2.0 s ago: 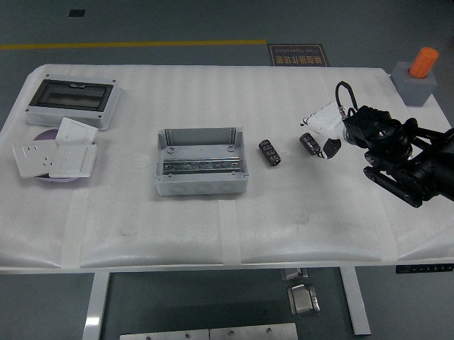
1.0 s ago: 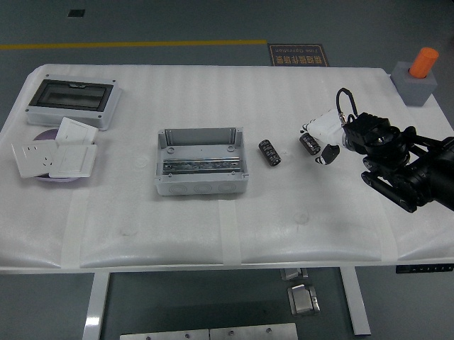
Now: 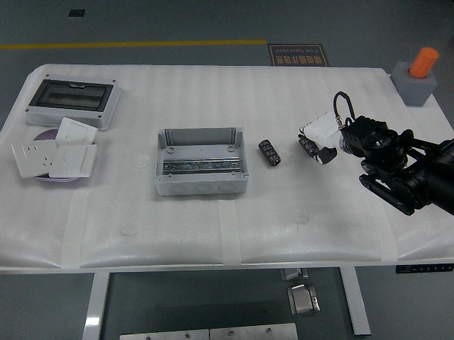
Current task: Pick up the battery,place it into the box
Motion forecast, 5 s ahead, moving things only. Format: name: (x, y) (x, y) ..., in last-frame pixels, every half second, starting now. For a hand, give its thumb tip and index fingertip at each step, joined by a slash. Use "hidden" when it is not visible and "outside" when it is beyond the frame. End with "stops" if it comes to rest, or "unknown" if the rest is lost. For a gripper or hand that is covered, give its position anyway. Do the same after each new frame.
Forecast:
black cylindrical battery: (309, 146) (291, 116) (209, 109) (212, 154) (215, 172) stops
white and black robot hand: (314, 156)/(299, 136) (297, 128)/(284, 103) (214, 123)/(204, 91) (210, 148)/(207, 101) (230, 164)/(229, 111) (267, 166)/(257, 120) (269, 160)/(255, 125) (272, 160)/(259, 135) (276, 162)/(263, 138) (274, 166)/(260, 132) (276, 168)/(262, 132)

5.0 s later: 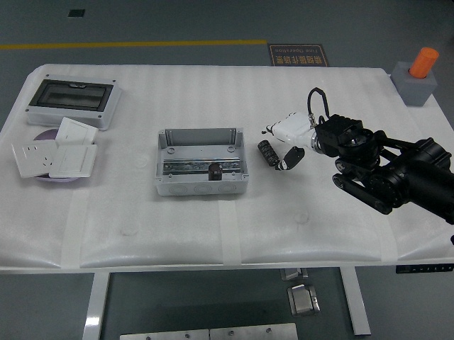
white and black robot hand: (276, 168)/(262, 132) (270, 170)/(258, 138) (268, 166)/(258, 138) (267, 159)/(258, 136) (267, 143)/(261, 127) (279, 153)/(273, 135) (279, 171)/(267, 125) (269, 169)/(256, 125) (270, 164)/(255, 126) (269, 164)/(256, 140) (267, 153)/(257, 134)

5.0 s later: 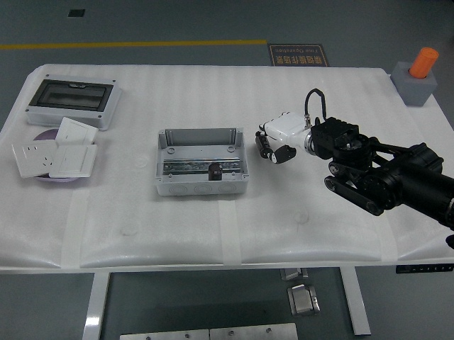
black cylindrical battery: (263, 146) (266, 149) (266, 149) (266, 149) (266, 149) (266, 149) (266, 151) (266, 152) (266, 152) (267, 146) (231, 133)
white and black robot hand: (267, 153)/(257, 134) (270, 147)/(260, 127) (274, 155)/(265, 135) (276, 166)/(262, 124) (275, 168)/(262, 126) (273, 166)/(262, 128) (272, 163)/(264, 136) (272, 164)/(264, 138) (272, 163)/(264, 137) (273, 157)/(266, 130) (234, 146)/(231, 116)

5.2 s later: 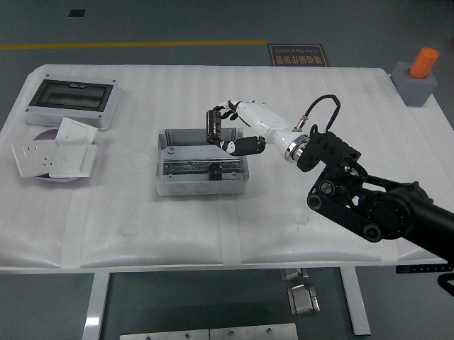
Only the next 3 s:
black cylindrical battery: (214, 127) (195, 149) (199, 169) stops
white and black robot hand: (214, 141)/(214, 109) (186, 144)/(191, 97) (201, 115)/(216, 57) (256, 73)/(278, 22) (320, 45)/(345, 9) (347, 38)/(364, 16) (358, 36)/(375, 16)

